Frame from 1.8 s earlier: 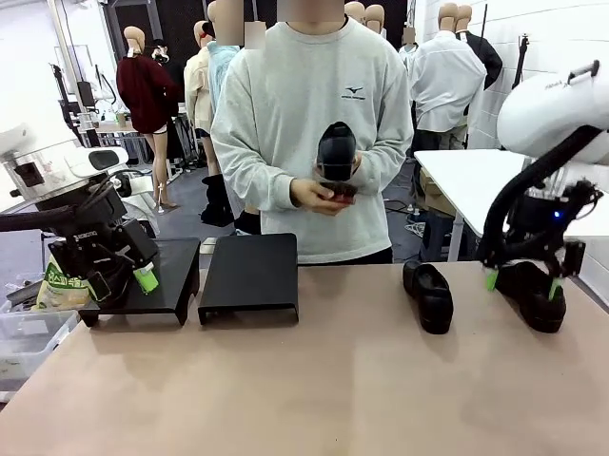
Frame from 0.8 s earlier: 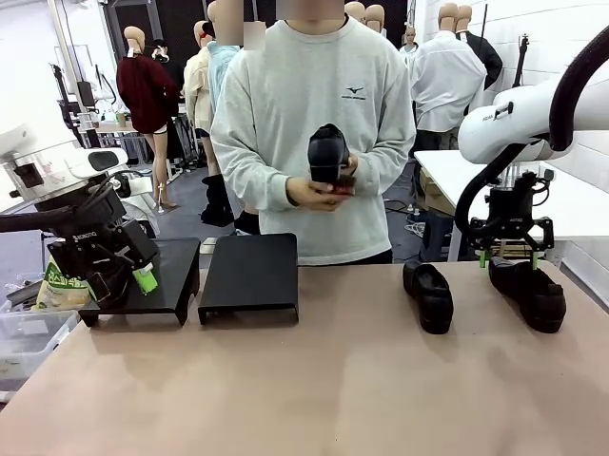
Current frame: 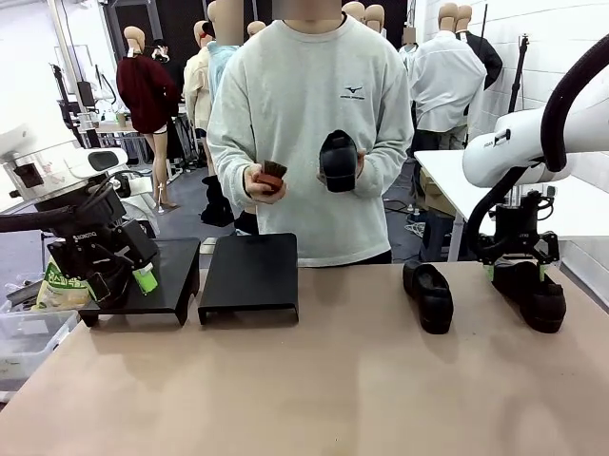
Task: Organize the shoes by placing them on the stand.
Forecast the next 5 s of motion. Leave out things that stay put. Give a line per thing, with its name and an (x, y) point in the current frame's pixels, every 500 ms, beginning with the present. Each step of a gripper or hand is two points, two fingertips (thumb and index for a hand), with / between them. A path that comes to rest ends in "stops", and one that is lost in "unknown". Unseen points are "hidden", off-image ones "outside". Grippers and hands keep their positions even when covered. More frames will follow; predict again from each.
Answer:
black leather shoe with strap: (529, 294) (529, 294) (529, 294) (528, 294) (535, 288) (542, 282) (545, 285) (546, 290) (542, 301) (530, 310) (508, 316)
black leather shoe: (339, 161) (347, 176) (363, 190) (370, 253) (373, 280) (375, 295) stops
red-brown wooden shoe brush: (271, 177) (265, 191) (270, 191) (273, 192) (277, 192) (280, 191) (282, 189) (282, 189) (286, 188) (287, 189) (288, 183)
hand on the left: (260, 169)/(270, 188) (257, 180)/(264, 201) (263, 181)/(268, 202) (266, 181)/(272, 203) (268, 182)/(276, 204) (270, 184)/(279, 204) (271, 181)/(281, 201) (271, 181)/(282, 200) (275, 182)/(285, 200) (276, 182)/(286, 201) (277, 178)/(288, 195)
hand on the right: (363, 152)/(321, 176) (366, 158)/(325, 182) (367, 163)/(339, 183) (366, 223)/(379, 236) (366, 250)/(387, 257) (367, 265)/(387, 268) (369, 264)/(386, 267) (379, 259)/(390, 260) (397, 260)/(406, 264) stops
robot's right gripper: (539, 281)/(493, 281) (534, 283)/(490, 284) (528, 293)/(496, 293) (519, 298)/(509, 298) (518, 297)/(516, 297) (532, 279)/(529, 279) (533, 286)/(530, 286) (533, 289)/(530, 289) (541, 301)/(538, 300) (503, 301)/(500, 300) (486, 304)/(483, 304)

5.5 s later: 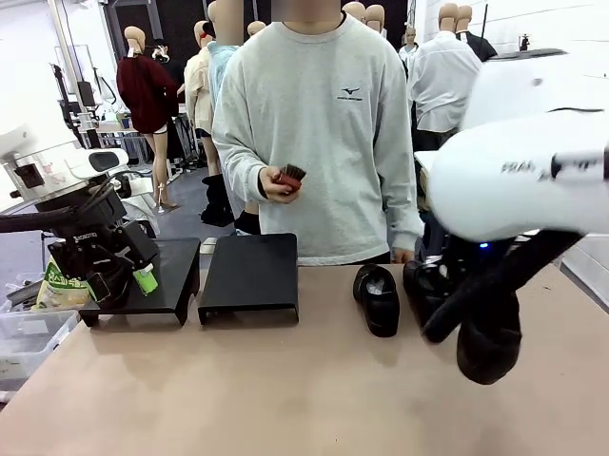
black leather shoe with strap: (485, 323) (430, 336) (376, 339) (366, 358) (361, 376) (358, 387) (355, 392) stops
black leather shoe: (428, 296) hidden (428, 296) (426, 235) (404, 176) (392, 167) (388, 166) (381, 158) (360, 159) (369, 154) (341, 159)
red-brown wooden shoe brush: (288, 178) (298, 163) (295, 162) (292, 162) (292, 162) (292, 162) (292, 164) (293, 162) (318, 124) (335, 144) (331, 120)
hand on the left: (278, 173)/(290, 189) (288, 159)/(301, 171) (286, 158)/(301, 170) (284, 158)/(297, 170) (282, 159)/(295, 170) (282, 159)/(294, 171) (282, 161)/(293, 173) (283, 161)/(295, 171) (320, 116)/(322, 140) (343, 135)/(333, 148) (341, 106)/(333, 121)
hand on the right: (397, 260)/(406, 261) outside (422, 260)/(433, 264) outside outside outside outside (357, 172)/(371, 179) outside outside outside
robot's right gripper: (464, 316)/(461, 315) (410, 328)/(407, 327) (359, 335)/(356, 335) (348, 357)/(346, 358) (342, 380)/(340, 380) (340, 394)/(337, 394) (348, 396)/(323, 397) (356, 383)/(306, 382) (357, 381)/(303, 379) (357, 381)/(303, 380) (367, 343)/(313, 338)

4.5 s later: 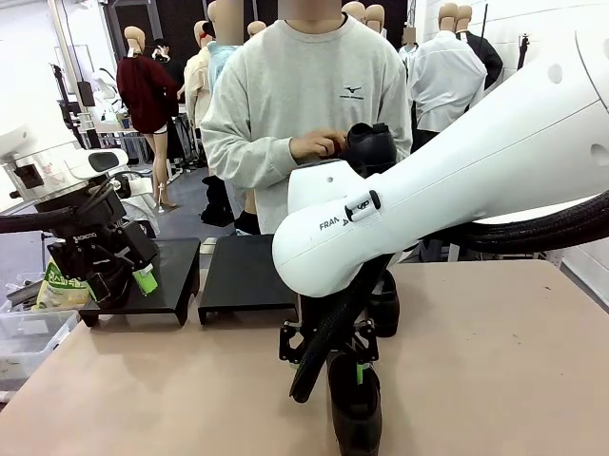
black leather shoe: (369, 154) (341, 159) (340, 165) (337, 169) (329, 163) (329, 159) (333, 160) (334, 160) (327, 156) stops
red-brown wooden shoe brush: (335, 144) (331, 120) (330, 127) (327, 133) (315, 125) (305, 130) (311, 135) (315, 139) (305, 138) (315, 136) (308, 128)
hand on the left: (343, 135)/(333, 148) (341, 106)/(333, 121) (342, 114)/(331, 126) (340, 121)/(329, 132) (325, 113)/(317, 125) (304, 121)/(302, 137) (311, 123)/(307, 141) (316, 122)/(312, 142) (300, 122)/(301, 141) (317, 119)/(314, 137) (306, 113)/(306, 130)
hand on the right: outside outside (362, 156)/(323, 173) (358, 157)/(326, 175) (354, 153)/(331, 172) (354, 151)/(332, 171) (357, 152)/(333, 172) (358, 153)/(334, 173) (352, 148)/(334, 171) stops
robot's left gripper: (148, 292)/(105, 298) (148, 292)/(105, 298) (158, 297)/(114, 302) (255, 342)/(197, 358) (272, 350)/(212, 367) (322, 362)/(260, 378) (344, 383)/(285, 396) (362, 390)/(307, 406) (352, 397)/(299, 409) (350, 398)/(307, 405) (343, 406)/(324, 408)
robot's right gripper: (357, 381)/(303, 380) (367, 343)/(313, 338) (469, 333)/(411, 323) (534, 344)/(475, 330) stops

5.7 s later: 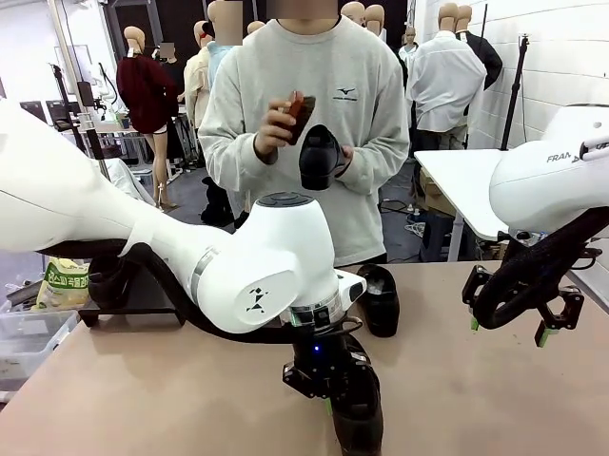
black leather shoe with strap: (355, 395) (268, 346) (206, 306) (190, 284) (179, 255) (167, 250) (162, 253) (160, 255) (159, 257) (161, 258) (163, 260)
black leather shoe: (322, 158) (329, 158) (329, 158) (322, 159) (322, 158) (330, 164) (328, 158) (330, 155) (333, 155) (338, 158) (351, 167)
red-brown wooden shoe brush: (299, 117) (327, 126) (338, 133) (330, 132) (322, 128) (332, 131) (308, 108) (300, 127) (300, 156) (303, 178) (305, 191)
hand on the left: (290, 104)/(294, 121) (319, 113)/(330, 125) (334, 123)/(348, 128) (330, 125)/(344, 124) (320, 119)/(335, 117) (328, 125)/(343, 130) (305, 95)/(305, 110) (294, 115)/(291, 132) (291, 147)/(290, 164) (299, 170)/(303, 186) (303, 184)/(309, 200)
hand on the right: (346, 148)/(332, 174) (352, 149)/(335, 171) (353, 149)/(336, 172) (348, 149)/(334, 175) (348, 149)/(333, 176) (355, 154)/(337, 175) (355, 151)/(339, 175) (356, 151)/(340, 174) (358, 150)/(339, 174) (360, 147)/(330, 173) (365, 150)/(337, 174)
robot's left gripper: (335, 410)/(333, 410) (280, 352)/(278, 353) (172, 313)/(170, 313) (167, 310)/(165, 310) (157, 271)/(156, 272) (145, 268)/(143, 268) (142, 266)/(140, 266) (141, 270)/(139, 270) stops

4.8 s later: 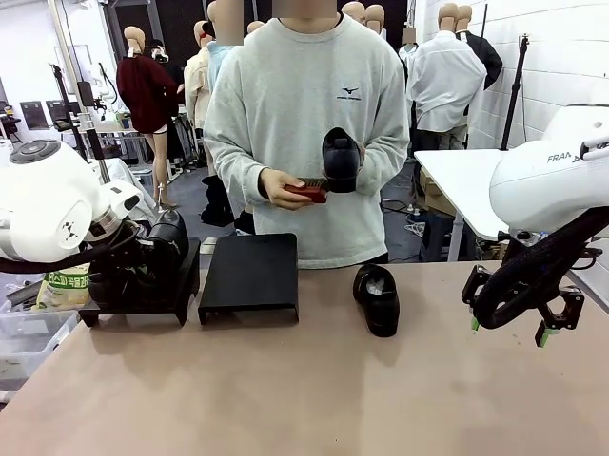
black leather shoe: (342, 160) (366, 178) (390, 197) (413, 225) (426, 277) (425, 295) stops
hand on the left: (304, 183)/(310, 199) (301, 184)/(308, 200) (299, 185)/(305, 201) (297, 186)/(303, 201) (299, 186)/(305, 201) (302, 185)/(307, 199) (305, 184)/(310, 199) (305, 184)/(311, 199) (302, 185)/(308, 199) (297, 185)/(304, 199) (284, 194)/(289, 207)
hand on the right: (361, 145)/(324, 172) (373, 158)/(356, 178) (384, 170)/(388, 183) (399, 194)/(419, 202) (414, 245)/(437, 255) (415, 263)/(436, 270) (415, 263)/(437, 268) (417, 262)/(439, 261) (410, 262)/(428, 260) (396, 262)/(409, 263) (389, 262)/(398, 264)
robot's left gripper: (143, 272)/(141, 273) (147, 270)/(135, 271) (152, 259)/(122, 262) (155, 255)/(116, 259) (156, 256)/(116, 260) (156, 256)/(116, 261) (174, 241)/(132, 247) (202, 322)/(158, 325) (192, 309)/(154, 307) stops
robot's right gripper: (536, 344)/(477, 327) (536, 344)/(477, 327) (536, 344)/(477, 327) (536, 344)/(477, 327) (536, 344)/(477, 327) (536, 344)/(477, 327) (536, 344)/(477, 327) (536, 344)/(477, 327) (536, 344)/(477, 327) (535, 341)/(476, 325) (460, 263)/(409, 256)

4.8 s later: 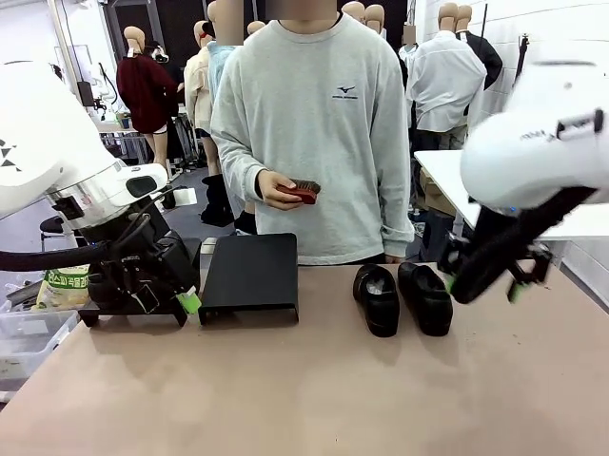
black leather shoe: (377, 299) (377, 299) (377, 299) (377, 299) (377, 299) (377, 299) (378, 299) (385, 286) (381, 312) (356, 360) (349, 373)
hand on the left: (294, 185)/(301, 199) (270, 206)/(270, 219) (246, 227)/(240, 237) outside outside outside outside outside outside outside outside
robot's right gripper: (503, 295)/(447, 286) (411, 258)/(367, 252) (376, 271)/(337, 270) (380, 284)/(342, 286) (381, 294)/(344, 295) (373, 305)/(352, 306) (365, 307)/(363, 307) (370, 295)/(369, 295) (365, 322)/(363, 322) (337, 369)/(335, 370) (327, 390)/(323, 390)

